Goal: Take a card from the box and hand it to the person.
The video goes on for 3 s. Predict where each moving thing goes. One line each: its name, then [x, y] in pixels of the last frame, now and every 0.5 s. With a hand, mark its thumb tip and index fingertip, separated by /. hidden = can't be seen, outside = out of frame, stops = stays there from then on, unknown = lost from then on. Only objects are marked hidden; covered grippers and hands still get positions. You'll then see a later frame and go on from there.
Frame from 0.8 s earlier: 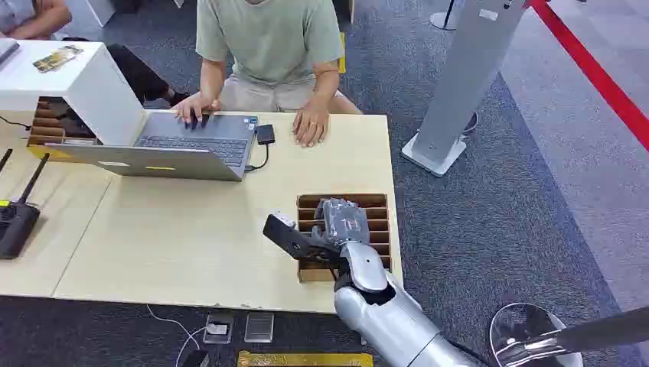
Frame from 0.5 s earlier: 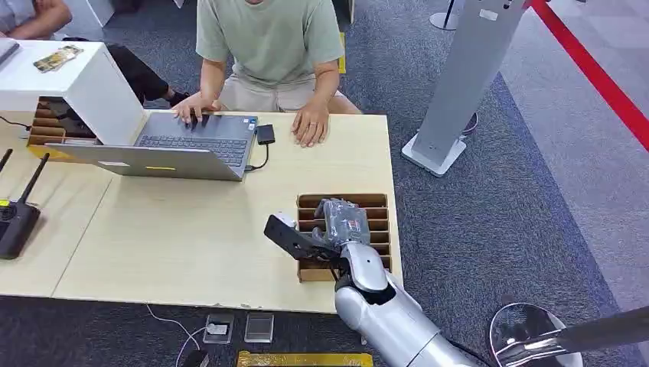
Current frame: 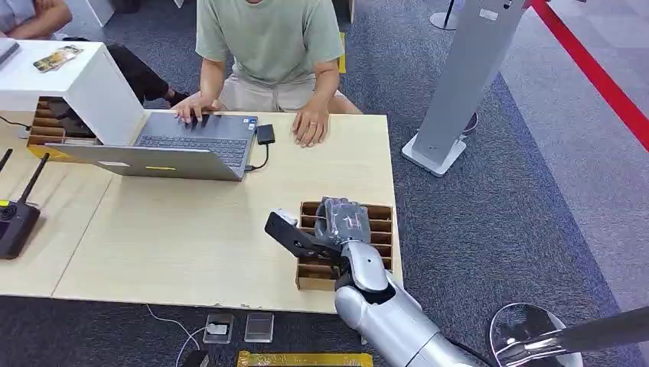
small card: hidden [321, 213] [309, 194] [297, 175] [278, 148] [249, 109] [226, 77]
five-fingered robot hand: [319, 213]/[326, 206] [314, 211]/[319, 202] [300, 193]/[305, 183] [286, 176]/[290, 164] [287, 163]/[288, 146] [311, 157]/[307, 129] [331, 152]/[321, 116]
human hand on the left: [216, 107]/[200, 120] [216, 107]/[199, 120] [215, 107]/[198, 119] [214, 107]/[197, 119] [216, 102]/[202, 112] [221, 87]/[214, 97] [225, 75]/[224, 84]
human hand on the right: [294, 130]/[297, 140] [294, 130]/[297, 140] [292, 139]/[296, 148] [290, 148]/[296, 157] [278, 140]/[283, 148] [250, 103]/[253, 111] [227, 74]/[228, 82]

